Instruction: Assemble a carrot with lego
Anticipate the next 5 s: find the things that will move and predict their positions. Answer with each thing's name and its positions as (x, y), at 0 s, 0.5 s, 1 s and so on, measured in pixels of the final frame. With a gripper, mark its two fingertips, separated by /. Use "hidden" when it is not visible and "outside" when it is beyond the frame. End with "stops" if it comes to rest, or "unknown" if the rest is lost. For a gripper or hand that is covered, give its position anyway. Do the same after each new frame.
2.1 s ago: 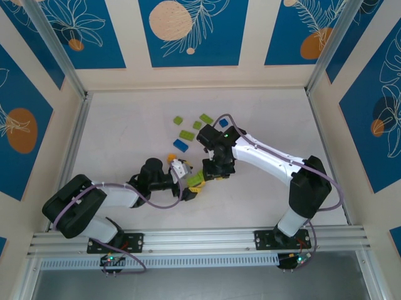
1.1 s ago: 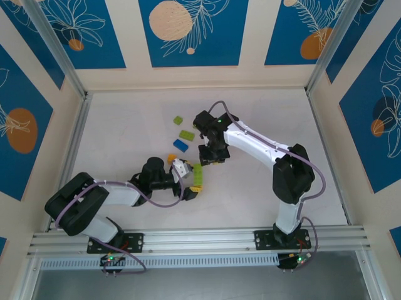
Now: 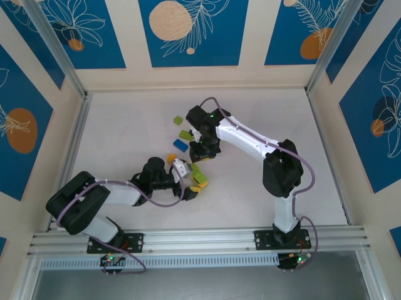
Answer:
green lego leaf piece: hidden hidden hidden hidden hidden hidden (214, 141) (215, 141) (215, 141) (216, 141) (211, 151)
robot's left gripper: (193, 168)/(200, 188) (193, 168)/(200, 187) (194, 167)/(201, 185) (195, 169)/(200, 182) (194, 167)/(199, 180) stops
robot's right gripper: (196, 161)/(203, 160) (193, 168)/(201, 165) (203, 150)/(216, 147) (214, 145)/(226, 142) (215, 147)/(226, 145) (214, 147)/(226, 144) (209, 141)/(221, 137) (211, 142)/(219, 140) (212, 142)/(218, 140) (210, 143)/(217, 141) (206, 156)/(213, 155)

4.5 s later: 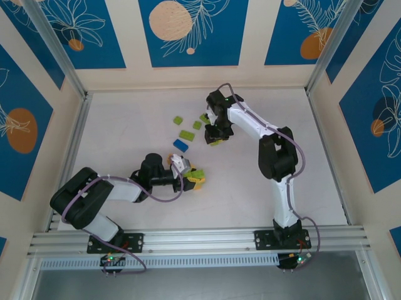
orange, yellow and green lego stack: (196, 178) (196, 178) (197, 178) (197, 178) (197, 178) (197, 178) (197, 177) (197, 176) (197, 176) (195, 175) (179, 153)
green lego leaf piece: (216, 141) (211, 151) (207, 160) (204, 168) (203, 168) (203, 169) (203, 170) (202, 169) (201, 167) (199, 165) (180, 141)
robot's left gripper: (195, 169)/(199, 179) (196, 172)/(198, 178) (197, 171)/(199, 178) (197, 171)/(199, 177) (197, 171)/(199, 177) (197, 171)/(199, 177) (197, 171)/(199, 177) (197, 171)/(199, 177) (198, 169)/(200, 176) (195, 168)/(197, 175) (177, 144)/(182, 147)
robot's right gripper: (210, 143)/(217, 141) (206, 156)/(213, 155) (203, 168)/(210, 168) (201, 169)/(208, 168) (202, 170)/(209, 169) (202, 170)/(209, 169) (202, 171)/(209, 170) (199, 172)/(211, 169) (200, 165)/(217, 162) (214, 151)/(232, 149) (221, 155)/(238, 153)

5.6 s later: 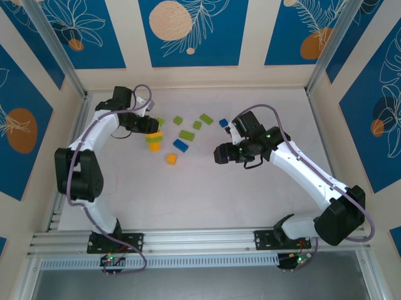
robot's left gripper: (152, 129)/(158, 130) (149, 126)/(154, 126) (149, 127)/(154, 127) (148, 127)/(154, 126) (148, 126)/(154, 125) (144, 127)/(152, 125) (141, 128)/(149, 126) (125, 117)/(140, 115) (119, 131)/(137, 126) (120, 129)/(137, 123) (120, 129)/(137, 123)
robot's right gripper: (218, 158)/(234, 156) (217, 161)/(233, 159) (218, 162)/(233, 161) (219, 164)/(234, 162) (220, 165)/(234, 164) (220, 165)/(234, 164) (220, 165)/(234, 164) (194, 160)/(207, 154) (172, 159)/(182, 149) (169, 162)/(177, 151) (172, 161)/(176, 156)

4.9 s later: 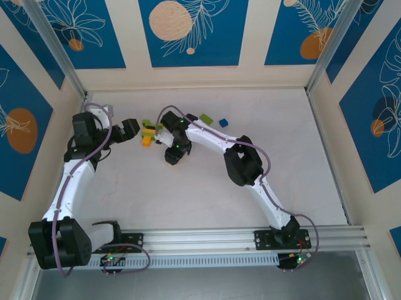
orange square lego brick: (173, 160) (184, 174) (186, 180) (189, 182) hidden hidden (189, 182) stops
robot's right gripper: (172, 162)/(176, 156) (183, 175)/(187, 170) (187, 182)/(192, 177) (189, 189)/(196, 183) (183, 182)/(195, 172) (180, 147)/(191, 139) (177, 149)/(186, 142) (176, 146)/(185, 140) (177, 147)/(184, 141) stops

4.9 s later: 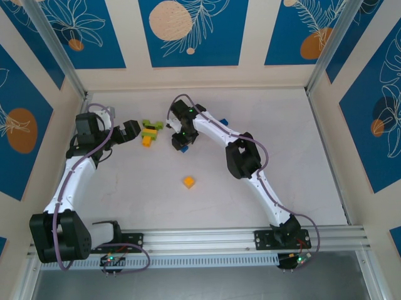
blue rectangular lego brick: (181, 146) (185, 151) (192, 169) (189, 175) (189, 179) stops
robot's right gripper: (178, 148)/(183, 144) (182, 152)/(187, 149) (188, 170)/(193, 165) (184, 176)/(189, 172) (186, 180)/(191, 176) (185, 181)/(190, 177) stops

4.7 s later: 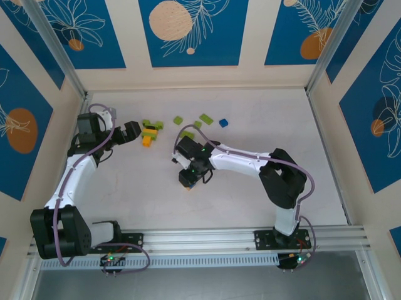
robot's right gripper: (186, 184)/(191, 179) (187, 183)/(192, 180) (188, 183)/(192, 179) (187, 184)/(191, 180) (187, 183)/(192, 179) (186, 182)/(191, 177) (184, 181)/(188, 177) (182, 184)/(190, 174) (178, 151)/(190, 140) (184, 129)/(194, 120) (182, 132)/(190, 125)

